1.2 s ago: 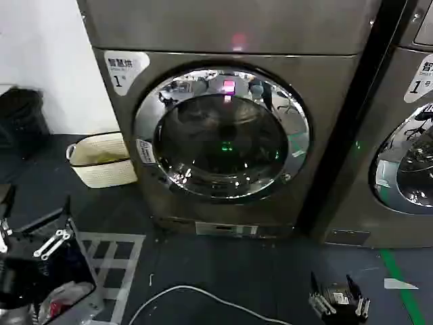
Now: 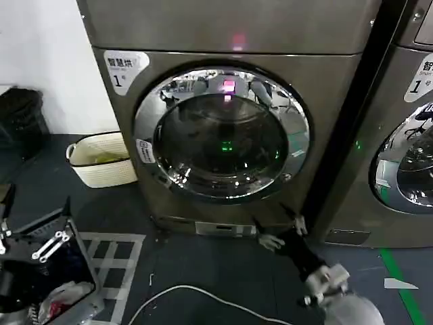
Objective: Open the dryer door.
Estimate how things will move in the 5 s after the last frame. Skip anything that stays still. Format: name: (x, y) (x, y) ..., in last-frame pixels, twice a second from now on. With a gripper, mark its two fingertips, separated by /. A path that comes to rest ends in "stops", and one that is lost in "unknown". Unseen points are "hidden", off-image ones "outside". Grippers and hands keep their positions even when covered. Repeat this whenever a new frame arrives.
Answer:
round chrome and glass dryer door: (222, 134) (222, 134) (222, 134) (222, 134) (222, 134) (221, 138) (219, 145) (217, 152) (223, 175) (238, 195) (264, 207)
left gripper: (14, 184)/(68, 196) (1, 191)/(60, 199) (0, 196)/(53, 202) (0, 199)/(47, 204) (0, 201)/(41, 206) (0, 198)/(38, 201) (0, 191)/(37, 191) (0, 184)/(36, 182) (36, 158)/(83, 167) (117, 151)/(162, 181) (192, 161)/(232, 201)
right gripper: (253, 217)/(281, 203) (223, 188)/(249, 171) (194, 175)/(218, 156) (172, 171)/(195, 152) (151, 166)/(173, 147) (142, 177)/(161, 154) (140, 197)/(156, 168) (138, 217)/(151, 181) (175, 257)/(179, 212) (271, 256)/(286, 213) outside

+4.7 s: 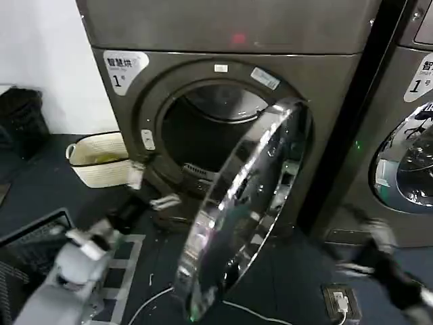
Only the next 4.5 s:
round chrome and glass dryer door: (245, 202) (277, 211) (344, 212) (381, 203) (387, 192) stops
left gripper: (154, 154)/(198, 193) (217, 166)/(256, 207) (275, 161)/(304, 211) (318, 159)/(346, 206) (320, 168)/(343, 207) (248, 186)/(260, 217) (142, 207)/(141, 226) (74, 228)/(66, 242) (67, 242)/(59, 257) (66, 245)/(58, 259)

